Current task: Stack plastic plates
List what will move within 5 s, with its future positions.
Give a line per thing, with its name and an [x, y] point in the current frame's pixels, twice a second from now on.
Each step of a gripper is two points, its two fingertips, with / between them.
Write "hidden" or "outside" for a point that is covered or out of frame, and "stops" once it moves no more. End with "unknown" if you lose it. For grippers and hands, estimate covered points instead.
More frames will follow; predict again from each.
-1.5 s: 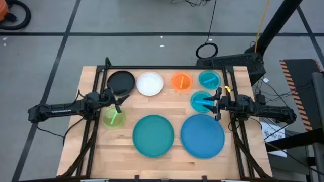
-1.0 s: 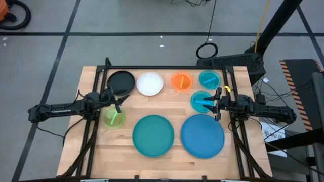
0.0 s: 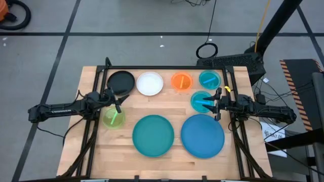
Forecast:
robot's left gripper: [128, 91]/[130, 95] [128, 91]/[130, 95] [128, 90]/[130, 95] [126, 87]/[128, 92] [122, 76]/[124, 82] [132, 78]/[134, 84] [132, 84]/[133, 90] stops
robot's right gripper: [202, 106]/[202, 100] [202, 106]/[202, 100] [202, 105]/[202, 100] [203, 97]/[204, 92] [194, 93]/[196, 89] [189, 98]/[190, 94] [185, 108]/[185, 103] [187, 113]/[188, 109] [175, 111]/[177, 107] [167, 117]/[168, 112] [166, 119]/[167, 114]

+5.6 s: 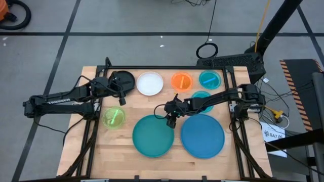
large teal plate: [153, 135] [153, 136] [154, 136] [155, 137] [156, 138] [161, 140] [174, 141] [188, 143] [194, 139] [200, 137] [203, 136]
robot's right gripper: [165, 117]/[166, 112] [164, 118]/[166, 114] [163, 118]/[165, 113] [161, 121]/[162, 117] [160, 120]/[160, 120] [160, 119]/[160, 119] [173, 123]/[173, 123] [182, 122]/[182, 122] [194, 116]/[194, 116] [202, 117]/[202, 117] [205, 117]/[205, 117]

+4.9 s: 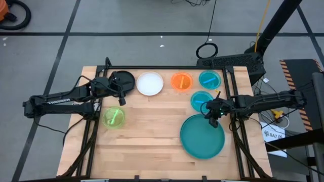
robot's left gripper: [133, 83]/[134, 88] [133, 83]/[134, 88] [133, 83]/[134, 88] [133, 83]/[134, 88] [134, 85]/[137, 90] [143, 88]/[145, 93] [145, 90]/[147, 94] [149, 90]/[152, 94] [127, 86]/[131, 89] stops
robot's right gripper: [205, 117]/[205, 117] [207, 117]/[207, 116] [207, 116]/[207, 115] [206, 116]/[208, 113] [195, 109]/[197, 106] [192, 102]/[192, 98] [192, 99]/[193, 93] stops

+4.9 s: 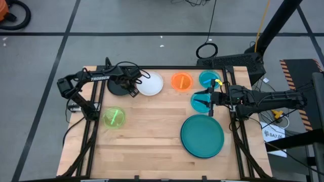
small black plate: [121, 83] [121, 83] [121, 83] [123, 82] [123, 83] [143, 94] [164, 105] [174, 110] [177, 112] [180, 117] [183, 121]
robot's left gripper: [127, 86]/[131, 90] [128, 88]/[132, 91] [131, 90]/[134, 93] [132, 91]/[133, 92] [130, 93]/[130, 93] [143, 102]/[143, 102] [163, 122]/[163, 122] [167, 125]/[167, 125] [168, 126]/[168, 126] [173, 128]/[172, 129] [174, 134]/[174, 134]
robot's right gripper: [194, 99]/[195, 93] [194, 99]/[195, 93] [194, 99]/[195, 94] [194, 99]/[195, 94] [194, 98]/[195, 93] [196, 100]/[196, 95] [203, 117]/[201, 111] [217, 141]/[213, 135] [213, 140]/[210, 134] [210, 145]/[207, 139] [222, 162]/[217, 157]

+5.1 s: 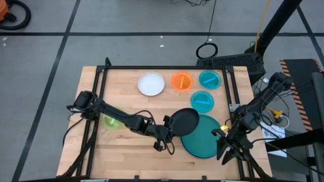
small black plate: [183, 122] [188, 128] [193, 133] [198, 131] [201, 134] [201, 130] [199, 134] [199, 134] [203, 136] stops
robot's left gripper: [175, 135]/[175, 136] [175, 141]/[175, 141] [182, 145]/[181, 145] [185, 139]/[185, 140] [188, 143]/[188, 143] [188, 139]/[188, 139] [189, 139]/[188, 141] [189, 139]/[188, 141] [191, 136]/[188, 141] [178, 131]/[175, 136] [165, 118]/[163, 123]
robot's right gripper: [223, 164]/[219, 160] [227, 167]/[222, 163] [228, 167]/[223, 163] [227, 167]/[222, 163] [226, 167]/[222, 163] [226, 167]/[222, 163] [226, 167]/[222, 163] [226, 167]/[221, 163] [224, 165]/[219, 161] [216, 159]/[212, 154] [199, 135]/[198, 129]

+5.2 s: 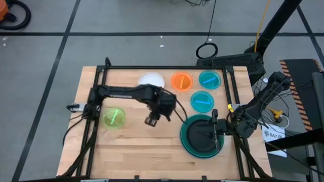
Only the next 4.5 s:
robot's left gripper: [161, 111]/[158, 116] [148, 98]/[147, 103] [146, 87]/[146, 92] [144, 85]/[144, 90] [141, 84]/[141, 89] [137, 74]/[138, 79] [133, 72]/[134, 77] [127, 64]/[129, 69] stops
robot's right gripper: [198, 131]/[198, 126] [192, 123]/[193, 118] [187, 105]/[189, 101] [182, 91]/[184, 88] [170, 86]/[172, 82] [160, 83]/[162, 79] [152, 84]/[153, 80] [147, 90]/[148, 87] [151, 96]/[152, 93] [152, 97]/[153, 94]

